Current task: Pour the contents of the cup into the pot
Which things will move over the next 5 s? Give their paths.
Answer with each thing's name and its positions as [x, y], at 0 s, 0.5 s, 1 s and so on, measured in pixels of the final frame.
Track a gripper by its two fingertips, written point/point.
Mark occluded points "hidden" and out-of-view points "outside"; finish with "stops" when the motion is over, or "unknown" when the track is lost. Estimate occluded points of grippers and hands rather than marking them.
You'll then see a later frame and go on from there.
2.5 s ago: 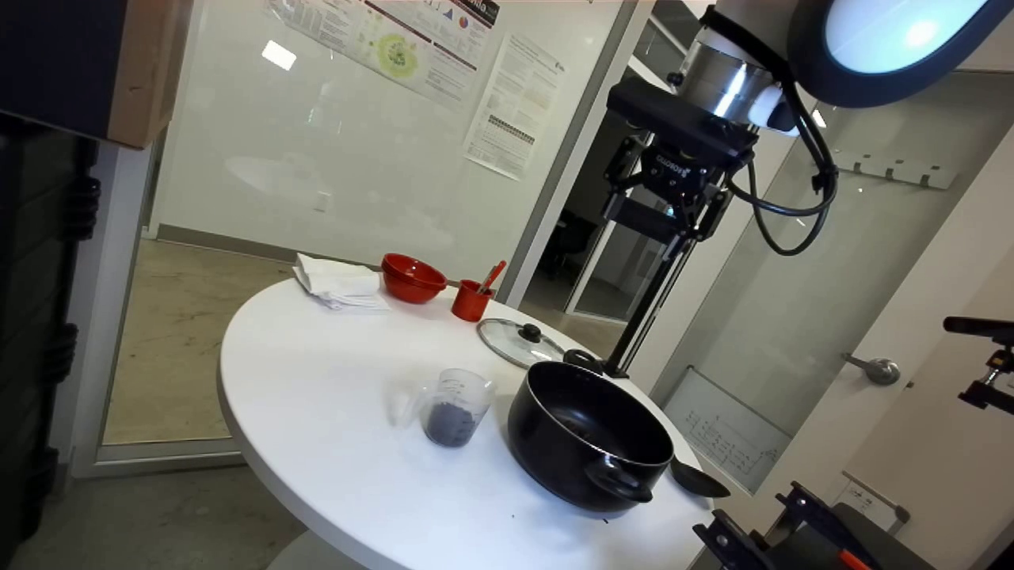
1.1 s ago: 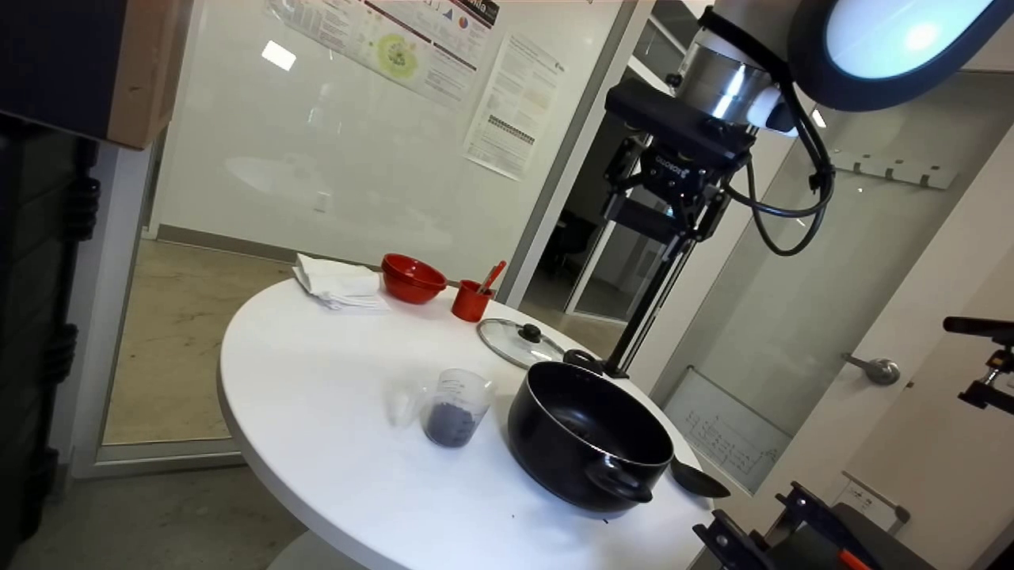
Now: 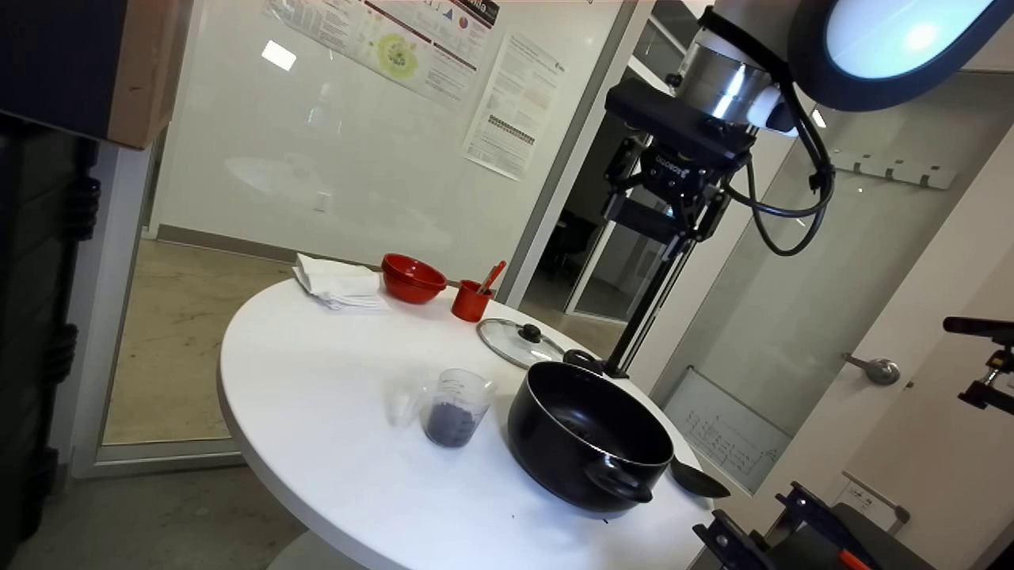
gripper: [660, 255]/[608, 217] [660, 255]/[608, 217] [660, 255]/[608, 217] [661, 255]/[614, 216] [658, 250]/[626, 209] [656, 253]/[623, 213] [624, 263]/[593, 223] [604, 275]/[573, 237] [575, 321]/[538, 287] [557, 332]/[525, 300] [540, 337]/[512, 303]

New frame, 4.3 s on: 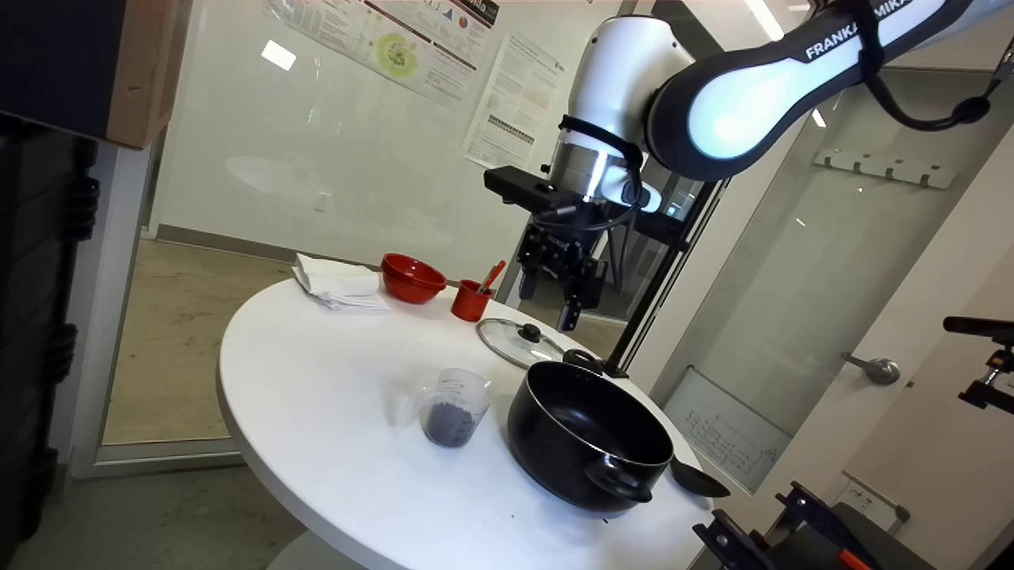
clear plastic measuring cup: [455, 407] [455, 407] [455, 407] [455, 407] [455, 407] [455, 407] [454, 405] [451, 401] [454, 357] [492, 306] [562, 292]
dark beans: [448, 424] [448, 424] [448, 424] [448, 424] [448, 424] [448, 424] [448, 423] [446, 418] [449, 374] [484, 323] [554, 310]
gripper: [559, 330]/[524, 298] [549, 333]/[521, 300] [517, 347]/[487, 310] [486, 359]/[457, 321] [463, 387]/[433, 348] [445, 396]/[415, 357] [430, 405]/[412, 381] [421, 401]/[411, 390] [416, 359]/[408, 348] [453, 283]/[444, 273] [532, 271]/[519, 261]

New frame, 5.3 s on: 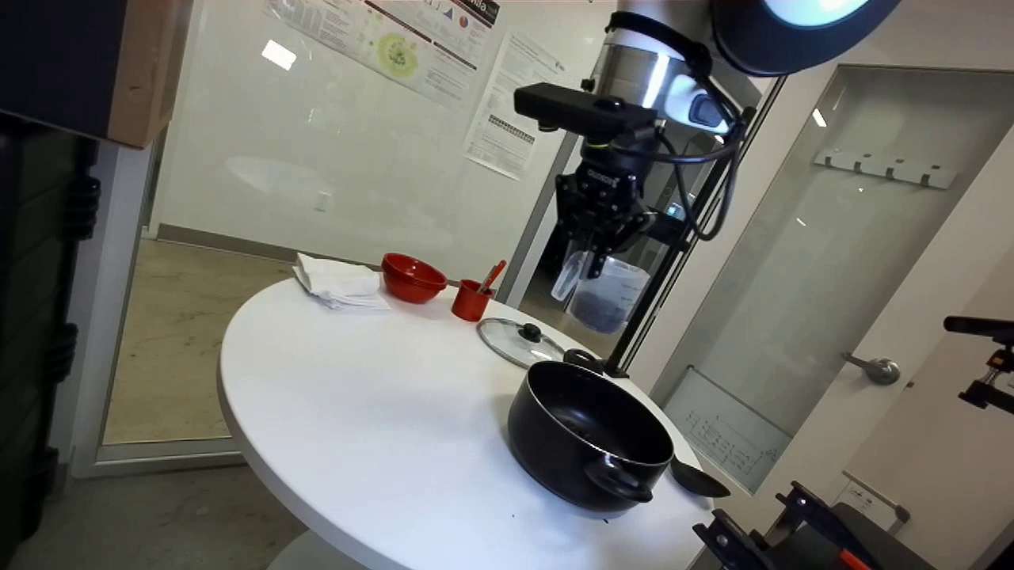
clear plastic measuring cup: [607, 295] [625, 323] [630, 331] [629, 325] [599, 329] [598, 324] [610, 326] [655, 279] [694, 235] [674, 241] [663, 236]
dark beans: [597, 312] [615, 340] [619, 349] [616, 342] [585, 343] [585, 339] [599, 342] [645, 300] [675, 304] [654, 340] hidden
gripper: [582, 277]/[567, 268] [616, 298]/[599, 288] [632, 297]/[616, 288] [630, 290]/[617, 284] [599, 294]/[587, 290] [601, 286]/[590, 285] [610, 293]/[596, 291] [668, 233]/[647, 235] [707, 199]/[685, 201] [683, 210]/[663, 213] [672, 204]/[653, 207]

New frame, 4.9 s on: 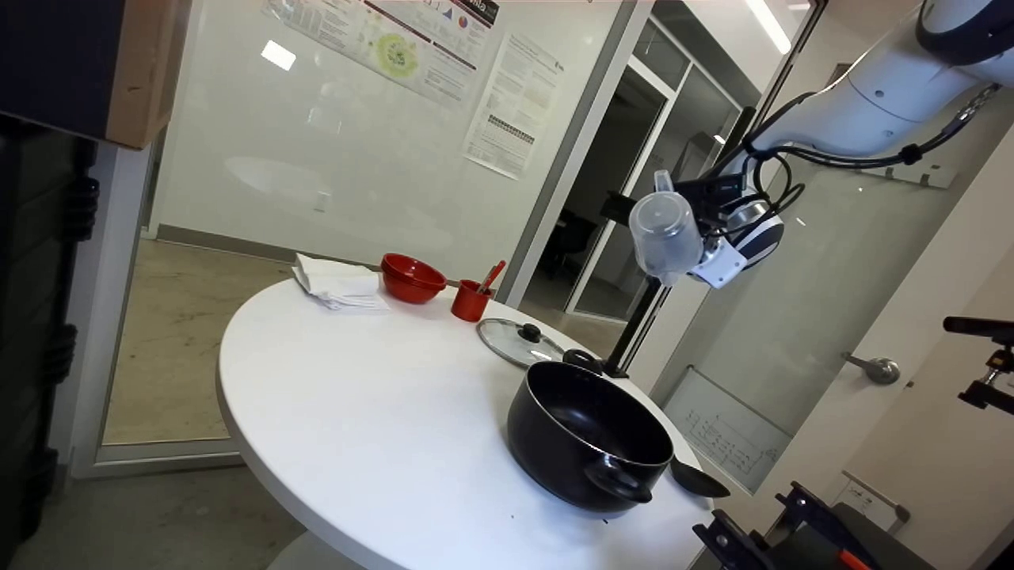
clear plastic measuring cup: [665, 234] [655, 239] [601, 284] [544, 332] [496, 368] [472, 372] [448, 375] [437, 380] [434, 386] stops
gripper: [675, 204]/[655, 207] [663, 208]/[644, 212] [623, 210]/[604, 215] [548, 264]/[530, 266] [485, 342]/[469, 337] [465, 377]/[450, 366] [446, 386]/[433, 374] [424, 387]/[411, 374] [431, 402]/[414, 386] [454, 435]/[407, 396] [487, 427]/[424, 387]

